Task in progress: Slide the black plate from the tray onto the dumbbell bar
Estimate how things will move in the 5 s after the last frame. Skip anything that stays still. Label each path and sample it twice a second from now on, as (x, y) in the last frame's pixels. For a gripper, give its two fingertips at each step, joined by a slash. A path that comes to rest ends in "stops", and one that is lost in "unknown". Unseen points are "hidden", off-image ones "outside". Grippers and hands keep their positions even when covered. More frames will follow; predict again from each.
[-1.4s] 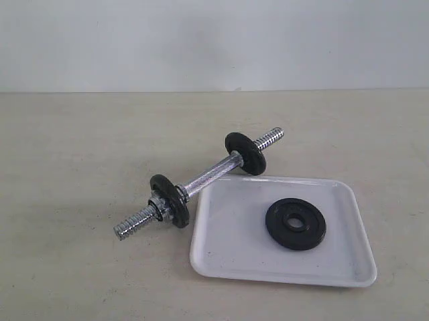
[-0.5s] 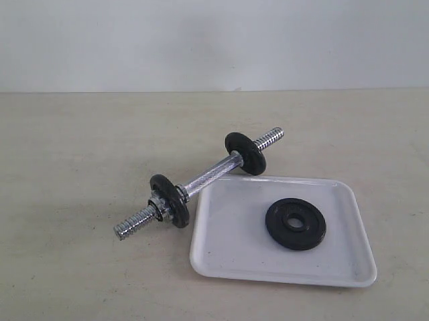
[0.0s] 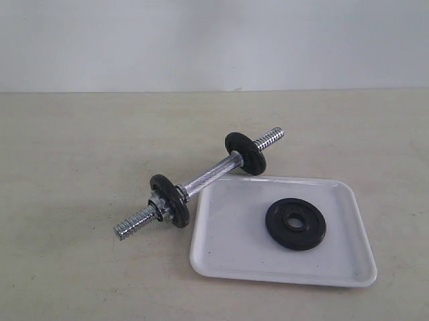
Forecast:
robot's left gripper: outside outside outside (110, 195)/(111, 197) (112, 155)/(113, 156) (109, 114)/(110, 116) (176, 125)/(177, 128) (177, 156)/(179, 158) (219, 136)/(220, 137) (224, 149)/(226, 151) (224, 151)/(225, 153)
robot's right gripper: outside outside outside (413, 164)/(413, 164) (421, 147)/(421, 147) (378, 189)/(378, 189) (333, 162)/(333, 162) (298, 172)/(298, 172) (319, 171)/(319, 171) (319, 174)/(319, 174) (320, 175)/(320, 175)

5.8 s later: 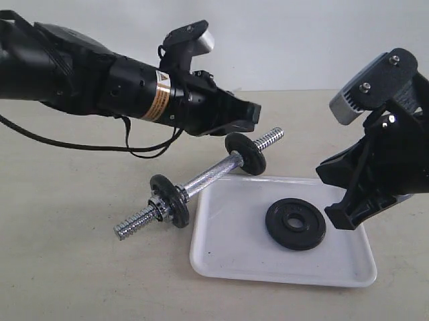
robot's left gripper: (254, 127)/(256, 128) (181, 155)/(183, 158) (105, 162)/(108, 163) (101, 140)/(103, 142) (187, 166)/(188, 169) (183, 310)/(182, 314) outside outside outside outside (50, 173)/(52, 175)

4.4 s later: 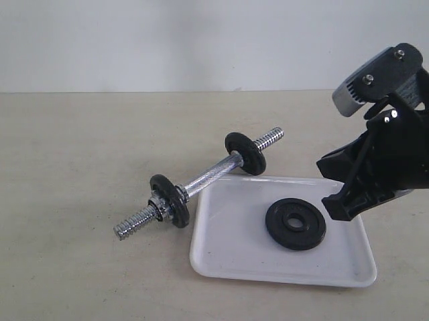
robot's left gripper: outside (61, 128)/(64, 130) (72, 214)/(74, 215) (138, 199)/(140, 201) (188, 167)/(189, 169) (228, 164)/(230, 166) (212, 159)/(228, 177) (210, 147)/(234, 174) (211, 157)/(234, 184) (215, 161)/(232, 182) (213, 174)/(230, 194)
robot's right gripper: (321, 169)/(321, 169) (321, 168)/(321, 168) (320, 174)/(320, 174) (320, 175)/(320, 175) (321, 167)/(321, 167) (321, 166)/(321, 166) (321, 163)/(321, 163) (322, 161)/(322, 161) stops

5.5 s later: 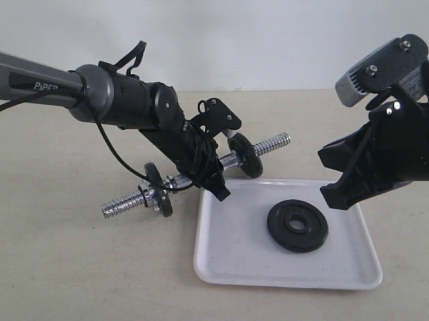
chrome dumbbell bar with plates: (200, 174) (196, 177) (198, 171) (189, 172) (168, 184) (148, 190) (129, 201) stops
robot's left gripper: (218, 179)/(225, 189) (216, 176)/(224, 186) (216, 167)/(223, 177) (209, 160)/(217, 170) (188, 176)/(195, 188) (159, 185)/(168, 197) (146, 191)/(154, 204) stops
robot's right gripper: (322, 158)/(322, 158) (322, 158)/(322, 158) (322, 158)/(322, 158) (322, 158)/(322, 158) (322, 158)/(322, 158) (321, 168)/(321, 168) (307, 203)/(307, 203) (318, 213)/(318, 213) (309, 215)/(309, 215) (287, 229)/(317, 190) (276, 224)/(314, 180)

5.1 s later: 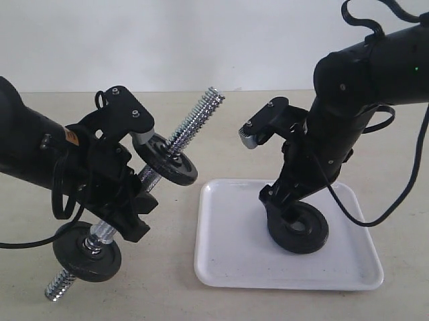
black weight plate: (298, 227) (298, 227) (298, 227) (298, 227) (297, 227) (297, 229) (296, 229) (294, 231) (294, 231) (298, 233) (316, 240)
robot's right gripper: (274, 222)/(312, 178) (272, 225)/(313, 183) (273, 241)/(312, 200) (271, 244)/(310, 203) (272, 247)/(310, 206) (274, 259)/(314, 219) (272, 258)/(313, 219) (274, 255)/(310, 222) (275, 257)/(311, 224) (275, 256)/(311, 223) (287, 261)/(321, 224)

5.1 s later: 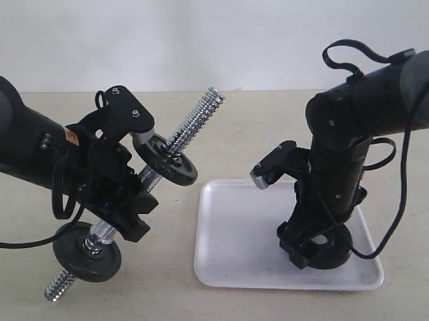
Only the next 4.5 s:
chrome dumbbell bar with plates: (130, 201) (128, 202) (126, 203) (121, 202) (121, 202) (121, 201) stops
black weight plate: (319, 241) (311, 190) (302, 139) (293, 125) (250, 101) (256, 90) (261, 80) (261, 76) (250, 82) (239, 88)
robot's left gripper: (146, 191)/(155, 205) (146, 191)/(155, 204) (142, 193)/(150, 208) (136, 193)/(142, 209) (136, 193)/(142, 209) (137, 200)/(142, 216) (137, 199)/(143, 215) (135, 188)/(141, 204) stops
robot's right gripper: (298, 263)/(331, 224) (291, 199)/(326, 161) (276, 160)/(311, 121) (267, 147)/(301, 106) (227, 122)/(258, 79) (237, 72)/(257, 40) (254, 65)/(270, 38) (248, 86)/(261, 59) (241, 91)/(256, 69) (224, 99)/(239, 79)

